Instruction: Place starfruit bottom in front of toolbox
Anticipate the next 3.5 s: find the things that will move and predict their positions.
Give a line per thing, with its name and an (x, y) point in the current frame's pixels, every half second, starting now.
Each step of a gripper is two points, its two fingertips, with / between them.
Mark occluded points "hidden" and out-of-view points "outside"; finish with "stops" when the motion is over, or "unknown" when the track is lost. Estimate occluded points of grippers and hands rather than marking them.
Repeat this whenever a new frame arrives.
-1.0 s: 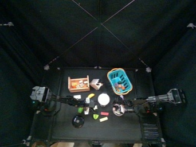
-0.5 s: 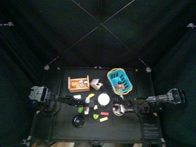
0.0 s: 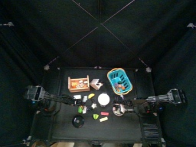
pale star-shaped starfruit piece: (94, 106) (86, 94) (85, 96) (85, 98) (84, 100) stops
robot's left gripper: (94, 102)/(93, 108) (84, 89)/(86, 95) (81, 81)/(85, 86) (84, 92)/(86, 98) (85, 99)/(85, 105) stops

